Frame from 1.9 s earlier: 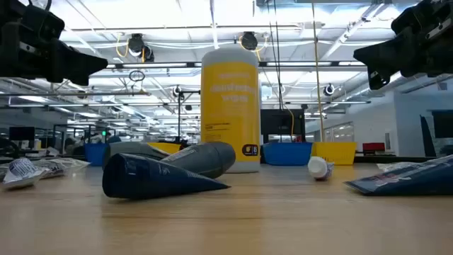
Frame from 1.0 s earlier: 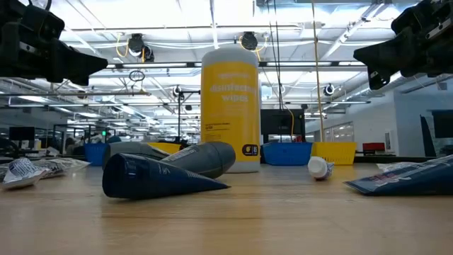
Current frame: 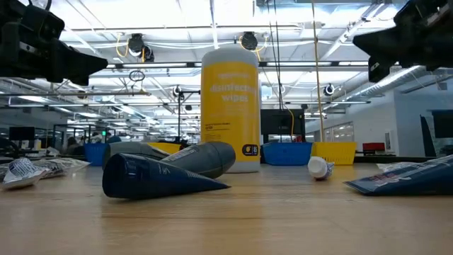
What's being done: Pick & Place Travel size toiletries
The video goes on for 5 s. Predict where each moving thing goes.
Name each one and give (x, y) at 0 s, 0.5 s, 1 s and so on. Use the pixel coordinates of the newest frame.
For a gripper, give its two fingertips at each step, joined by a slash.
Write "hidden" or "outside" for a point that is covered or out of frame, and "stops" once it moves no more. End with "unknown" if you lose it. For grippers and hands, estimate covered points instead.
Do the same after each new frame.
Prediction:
crumpled clear printed packet: (402, 170) (402, 170) (402, 170) (402, 170) (361, 153) (319, 135) (286, 124) (285, 137) hidden hidden hidden
robot's left gripper: (108, 63)/(108, 62) (108, 63)/(108, 62) (108, 62)/(108, 62) (109, 62)/(108, 62) (109, 62)/(108, 62) (109, 62)/(108, 62) (109, 63)/(108, 62) (109, 63)/(108, 62) (109, 62)/(109, 62) (110, 55)/(110, 55) (127, 75)/(127, 75)
robot's right gripper: (356, 53)/(356, 53) (345, 82)/(344, 83) (381, 131)/(375, 135) (404, 158)/(394, 161) (381, 164)/(380, 164) (306, 116)/(306, 116) (292, 115)/(292, 115) (291, 124)/(292, 124) (290, 121)/(297, 117) (271, 87)/(274, 86) (290, 102)/(292, 102)

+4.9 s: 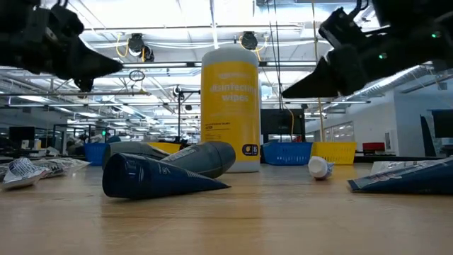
gray tube: (136, 157) (136, 157) (129, 157) (120, 159) (127, 138) (143, 114) (151, 131) hidden hidden hidden hidden
robot's left gripper: (124, 69)/(124, 69) (147, 67)/(147, 66) (153, 137)/(148, 122) (126, 169)/(127, 173) (114, 157)/(114, 164) (144, 114)/(154, 118) (147, 135)/(159, 137) (149, 154)/(161, 155) (150, 152)/(167, 152) (170, 100)/(178, 97) (149, 109)/(131, 103)
robot's right gripper: (287, 96)/(288, 96) (295, 129)/(299, 128) (293, 144)/(297, 142) (294, 144)/(297, 143) (294, 145)/(297, 143) (294, 145)/(297, 143) (294, 145)/(297, 144) (294, 145)/(297, 144) (294, 145)/(297, 144) (300, 129)/(302, 128) (339, 83)/(338, 87)

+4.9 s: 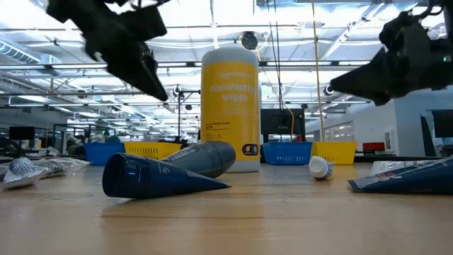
white packet with black print: (23, 174) (26, 173) (28, 173) (55, 162) (117, 135) (127, 115) (108, 135) hidden hidden hidden hidden
robot's left gripper: (167, 101)/(160, 98) (49, 153)/(2, 148) (41, 170)/(3, 171) (46, 170)/(31, 171) (132, 128)/(132, 128) (134, 104)/(135, 104) (123, 142)/(123, 142) (129, 152)/(134, 151) (143, 116)/(153, 112) (174, 80)/(173, 73) (180, 107)/(183, 102)
robot's right gripper: (336, 83)/(335, 86) (331, 86)/(331, 89) (310, 83)/(308, 87) (296, 92)/(295, 95) (296, 92)/(295, 95) (296, 92)/(295, 95) (296, 92)/(295, 95) (296, 92)/(295, 95) (296, 94)/(295, 98) (341, 89)/(333, 99) outside/(395, 110)

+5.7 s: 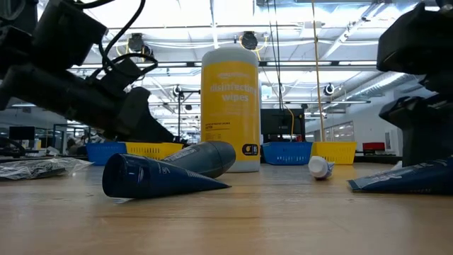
blue toothpaste tube: (411, 178) (343, 115) (321, 115) (322, 142) hidden hidden hidden hidden hidden hidden hidden
robot's right gripper: outside/(412, 185) (337, 116)/(336, 119) (320, 114)/(325, 113) (320, 138)/(325, 137) (319, 140)/(329, 139) (297, 108)/(306, 109) (301, 102)/(300, 106) (401, 102)/(391, 123) outside outside outside

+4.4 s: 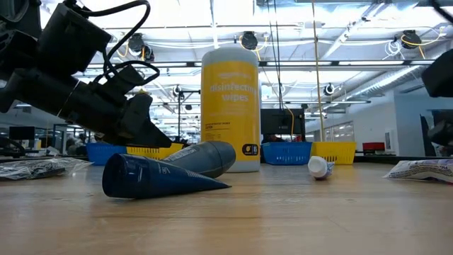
silvery white plastic packet: hidden hidden (365, 91) (333, 95) (290, 105) (284, 129) (282, 135) (281, 139) hidden hidden hidden
robot's left gripper: (165, 145)/(172, 144) (165, 145)/(172, 144) (165, 145)/(173, 144) (159, 96)/(165, 95) (128, 59)/(137, 59) (148, 95)/(154, 95) (149, 102)/(156, 103) stops
robot's right gripper: outside outside (408, 71)/(408, 71) (317, 80)/(317, 80) (300, 91)/(300, 91) (298, 120)/(298, 120) (295, 125)/(299, 127) (298, 118)/(307, 120) (279, 119)/(282, 120) (281, 139)/(281, 139) (284, 132)/(284, 132)

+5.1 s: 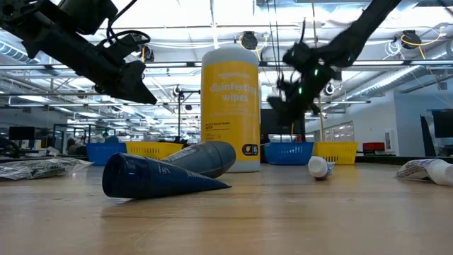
gray bottle: (193, 162) (193, 162) (193, 162) (193, 162) (193, 162) (188, 157) (163, 132) (154, 118) (154, 111) (151, 133) hidden
robot's left gripper: (152, 102)/(158, 102) (159, 90)/(164, 89) (159, 67)/(159, 62) (186, 114)/(184, 99) (180, 127)/(185, 124) (189, 168)/(207, 167) (194, 159)/(211, 159) (135, 91)/(149, 88) (149, 112)/(161, 114) (149, 141)/(161, 142) (149, 152)/(161, 153)
robot's right gripper: (281, 121)/(281, 121) (311, 93)/(311, 93) (324, 98)/(324, 98) (317, 83)/(317, 83) (339, 69)/(326, 81) (338, 66)/(322, 80) (328, 72)/(316, 81) (315, 77)/(306, 83) (304, 88)/(301, 91) (298, 94)/(299, 94) (297, 93)/(298, 93)

